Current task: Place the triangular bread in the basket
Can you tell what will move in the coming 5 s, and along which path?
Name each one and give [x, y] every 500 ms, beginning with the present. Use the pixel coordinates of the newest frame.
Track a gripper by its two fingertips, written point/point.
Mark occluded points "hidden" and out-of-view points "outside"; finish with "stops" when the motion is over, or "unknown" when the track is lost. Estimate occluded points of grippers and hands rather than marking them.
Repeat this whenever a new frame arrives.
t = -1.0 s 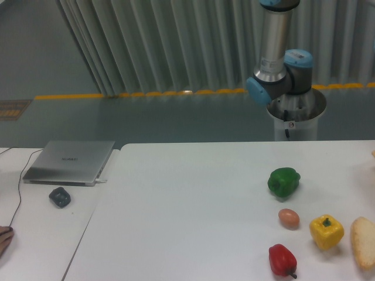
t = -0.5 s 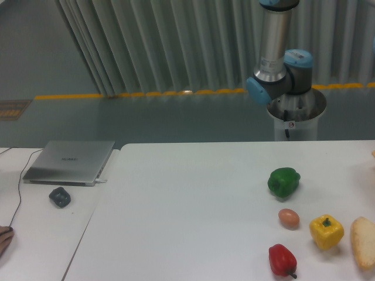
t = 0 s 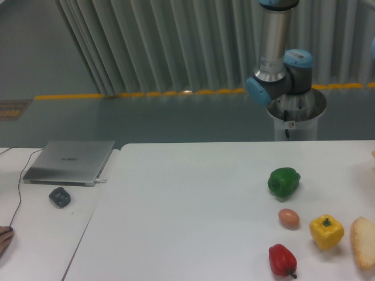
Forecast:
gripper: outside outside outside outside outside outside outside/[368, 180] outside/[357, 211] outside/[360, 227] outside/[353, 236] outside/[352, 239]

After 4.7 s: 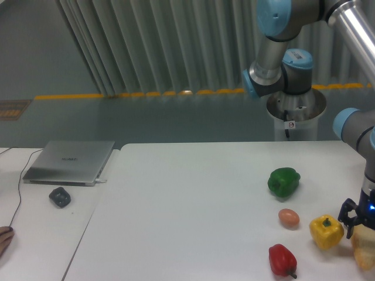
gripper: outside/[351, 236] outside/[352, 240] outside/[352, 241] outside/[352, 241] outside/[351, 243] outside/[356, 247] outside/[369, 244] outside outside outside outside

